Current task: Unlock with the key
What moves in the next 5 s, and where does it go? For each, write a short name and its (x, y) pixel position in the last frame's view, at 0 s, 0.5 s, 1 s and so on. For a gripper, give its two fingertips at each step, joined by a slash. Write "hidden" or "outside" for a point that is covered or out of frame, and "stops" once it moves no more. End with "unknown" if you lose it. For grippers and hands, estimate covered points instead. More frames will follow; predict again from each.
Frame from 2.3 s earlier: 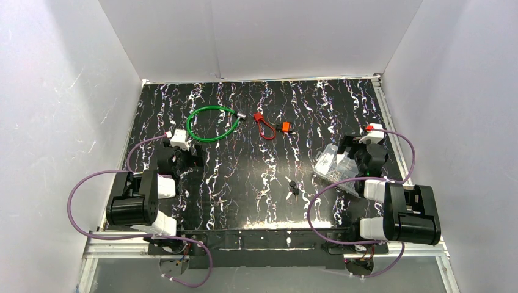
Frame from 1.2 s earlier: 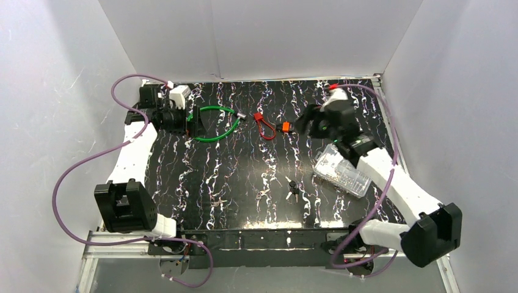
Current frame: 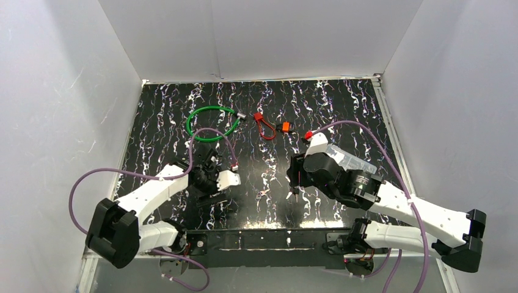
small silver key: (218, 202) (219, 198) (220, 192) hidden hidden hidden hidden hidden hidden hidden hidden
left gripper: (226, 198)/(202, 204) (239, 195)/(217, 201) (252, 194)/(232, 199) (243, 180)/(227, 189) (220, 158)/(209, 175) (200, 138)/(194, 162) (196, 139)/(193, 162) (193, 140)/(191, 163) (190, 141)/(190, 164) stops
right gripper: (291, 175)/(295, 189) (294, 174)/(298, 188) (299, 173)/(303, 187) (277, 176)/(283, 190) (239, 182)/(249, 196) (207, 189)/(221, 202) (209, 188)/(222, 201) (211, 187)/(223, 200) (213, 187)/(224, 198) (212, 185)/(222, 195) (215, 188)/(221, 193)

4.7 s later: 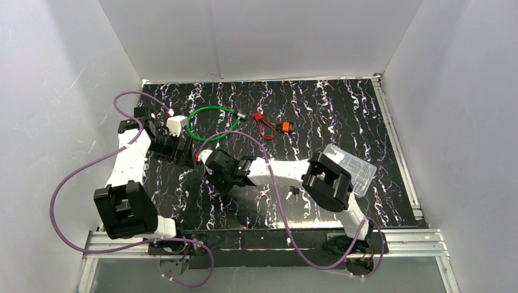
small silver key: hidden hidden hidden (237, 168) (233, 170) (228, 171) (224, 171) (224, 169) (226, 168) (228, 170) (227, 173)
left gripper: (192, 143)/(192, 168) (191, 143)/(191, 168) (197, 161)/(185, 173) (203, 167)/(199, 189) (209, 155)/(213, 188) (216, 149)/(219, 177) (224, 151)/(224, 172) (224, 159)/(223, 168) (226, 163)/(225, 165) (223, 157)/(225, 175) (221, 157)/(224, 180)
right gripper: (212, 185)/(222, 194) (216, 189)/(220, 193) (228, 176)/(232, 179) (236, 166)/(238, 169) (234, 166)/(235, 168) (227, 166)/(229, 169) (222, 164)/(223, 167) (223, 165)/(225, 168) stops

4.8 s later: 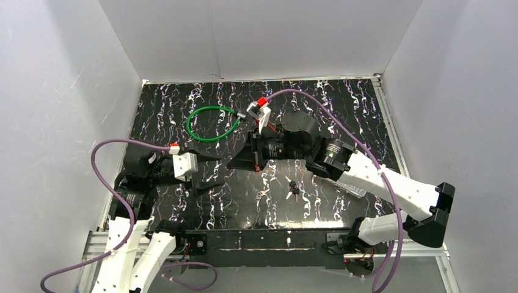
left gripper: (222, 159)/(224, 184) (220, 155)/(224, 176) (223, 159)/(223, 174) (223, 161)/(223, 173) (223, 163)/(223, 171) (224, 165)/(224, 171) (224, 168)/(224, 171) (225, 172)/(225, 173) (225, 168)/(225, 170) (227, 173)/(226, 176) (227, 174)/(226, 176)
right gripper: (227, 166)/(227, 168) (227, 168)/(227, 171) (223, 167)/(224, 169) (223, 166)/(224, 168) (223, 165)/(223, 167) (223, 165)/(224, 167) (225, 165)/(226, 168) (230, 169)/(231, 172) (244, 163)/(241, 173) (239, 160)/(236, 173) (232, 166)/(230, 177)

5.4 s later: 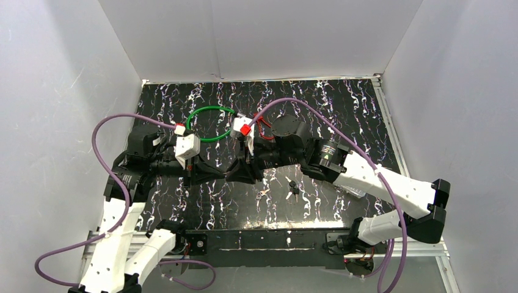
red cable padlock: (265, 126) (265, 126) (265, 126) (265, 126) (265, 126) (265, 126) (265, 126) (265, 126) hidden (266, 128) (261, 141)
left gripper: (227, 174)/(226, 176) (227, 175)/(226, 177) (227, 175)/(226, 177) (227, 174)/(226, 177) (226, 173)/(225, 177) (225, 161)/(226, 181) (236, 150)/(232, 166) (263, 146)/(248, 146) (276, 142)/(263, 141) (271, 142)/(261, 141) (249, 167)/(236, 174)
right gripper: (227, 170)/(226, 180) (227, 175)/(226, 179) (226, 175)/(226, 179) (225, 171)/(224, 179) (224, 173)/(225, 176) (239, 176)/(240, 179) (270, 176)/(271, 178) (293, 171)/(294, 174) (301, 170)/(302, 172) stops

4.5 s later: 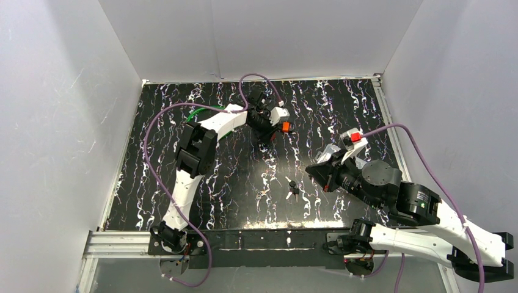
red cable padlock: (266, 128) (260, 142) (258, 146) (258, 146) (258, 146) (258, 147) (253, 152) (236, 176) (219, 199) (217, 203) (217, 203)
left gripper: (270, 142)/(261, 141) (247, 169)/(235, 177) (251, 150)/(238, 162) (260, 138)/(249, 145) (264, 141)/(254, 142) (263, 142)/(255, 143) (262, 141)/(254, 145) (251, 165)/(238, 172) (240, 188)/(222, 200) (242, 190)/(224, 202) (242, 191)/(225, 203)
right gripper: (305, 168)/(306, 171) (303, 169)/(304, 171) (301, 170)/(302, 172) (301, 169)/(302, 171) (300, 167)/(301, 170) (299, 167)/(300, 169) (299, 167)/(300, 169) (297, 166)/(297, 169) (294, 166)/(295, 168) (293, 167)/(294, 170) (290, 170)/(291, 172)

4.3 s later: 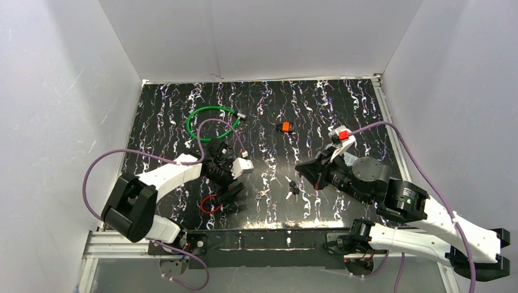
right gripper: (295, 167)/(295, 169) (291, 169)/(292, 171) (287, 171)/(288, 173) (284, 173)/(285, 176) (280, 175)/(281, 178) (277, 177)/(277, 180) (273, 179)/(274, 182) (269, 181)/(270, 184) (266, 183)/(267, 186) (262, 185)/(263, 188) (259, 187)/(259, 191)

